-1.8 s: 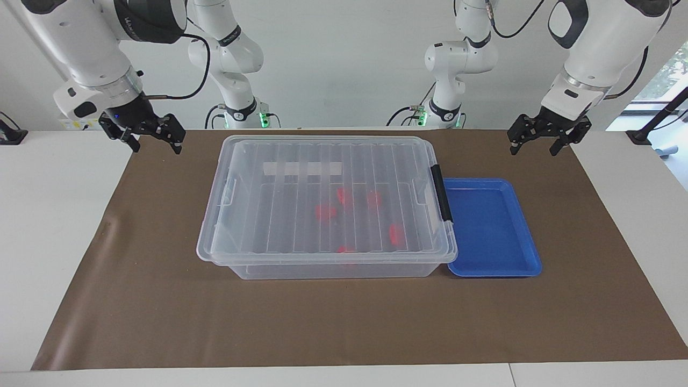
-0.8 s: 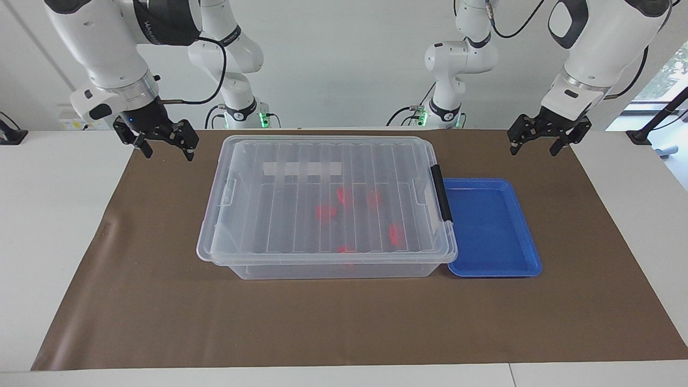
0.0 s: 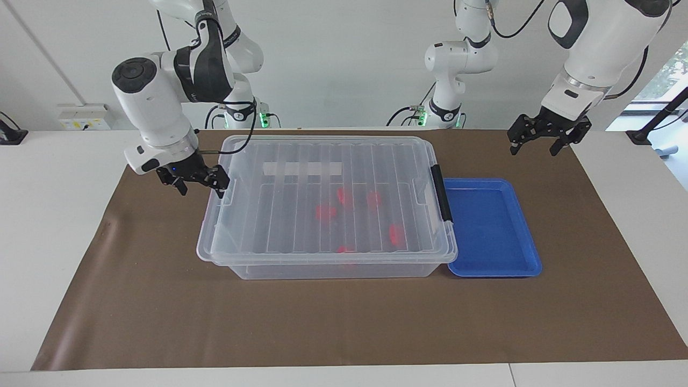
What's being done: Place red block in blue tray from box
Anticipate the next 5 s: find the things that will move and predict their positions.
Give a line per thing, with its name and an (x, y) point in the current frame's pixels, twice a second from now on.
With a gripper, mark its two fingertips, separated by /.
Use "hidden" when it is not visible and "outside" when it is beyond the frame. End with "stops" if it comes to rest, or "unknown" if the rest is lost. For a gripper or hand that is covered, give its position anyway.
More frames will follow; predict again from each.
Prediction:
clear plastic box lid: (326, 193) (326, 193) (323, 193) (308, 193) (288, 193) (270, 192) (257, 192) (251, 192) stops
robot's left gripper: (517, 151)/(554, 151) (517, 151)/(554, 151) (517, 151)/(554, 151) (517, 151)/(554, 151) (517, 151)/(554, 151) (517, 151)/(554, 151) (516, 151)/(553, 151) (495, 151)/(533, 153) (432, 163)/(467, 165) (397, 198)/(429, 199) (390, 218)/(420, 220)
robot's right gripper: (186, 193)/(220, 196) (190, 197)/(223, 200) (181, 198)/(215, 201) (166, 200)/(200, 200) (146, 199)/(181, 198) (128, 199)/(164, 196) (115, 197)/(151, 193) (110, 196)/(146, 192) (104, 193)/(142, 189) (117, 160)/(157, 157) (133, 143)/(173, 143)

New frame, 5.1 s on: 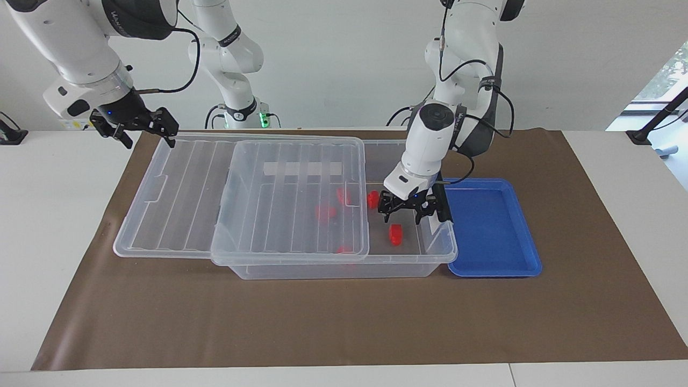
red block: (396, 233) (396, 233) (395, 234) (402, 216) (428, 200) (468, 201) (486, 216) (490, 233) stops
robot's left gripper: (388, 221)/(416, 222) (379, 229)/(405, 231) (387, 233)/(398, 233) (395, 215)/(406, 214) (412, 192)/(423, 192) (464, 199)/(476, 198) (481, 214)/(492, 214) (484, 232)/(495, 231) (478, 234)/(498, 233) (490, 215)/(522, 214) (508, 178)/(544, 177)
robot's right gripper: (131, 145)/(171, 145) (133, 149)/(174, 148) (133, 149)/(173, 148) (133, 149)/(173, 148) (132, 149)/(172, 148) (132, 149)/(172, 148) (132, 149)/(172, 148) (130, 149)/(170, 148) (130, 149)/(170, 148) (124, 154)/(150, 153) (111, 162)/(111, 162)

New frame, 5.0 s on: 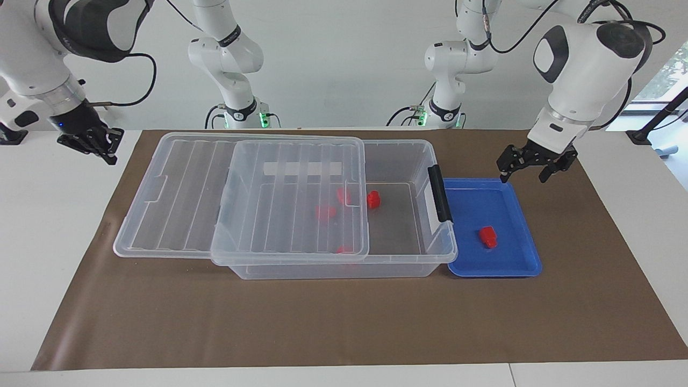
clear plastic box lid: (251, 192) (251, 192) (251, 192) (251, 192) (260, 192) (278, 193) (297, 193) (313, 193) (323, 193) (327, 193) (329, 193)
robot's left gripper: (507, 179)/(543, 178) (520, 161)/(558, 161) (518, 153)/(555, 153) stops
robot's right gripper: (111, 162)/(112, 162) (112, 183)/(112, 183) (124, 193)/(124, 193) (135, 195)/(135, 195) (146, 196)/(147, 196) (162, 198)/(163, 198) (183, 199)/(183, 199) (200, 199)/(201, 199) (207, 198)/(207, 198) (210, 198)/(211, 198) (212, 198)/(212, 198)

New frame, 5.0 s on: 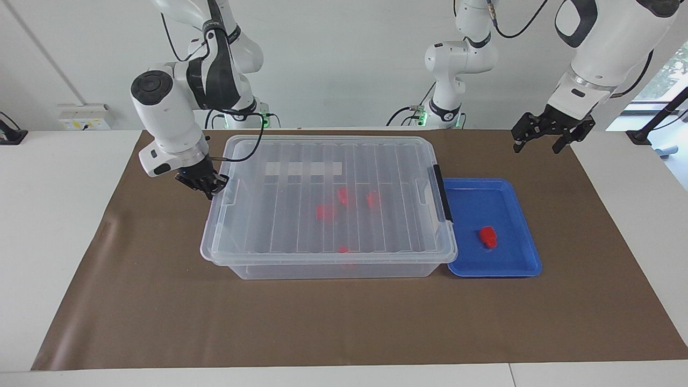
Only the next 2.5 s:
robot's right gripper: (212, 197)/(212, 197) (182, 177)/(182, 177) (164, 149)/(186, 152) (146, 146)/(183, 150) (133, 146)/(172, 149) (134, 147)/(173, 149)

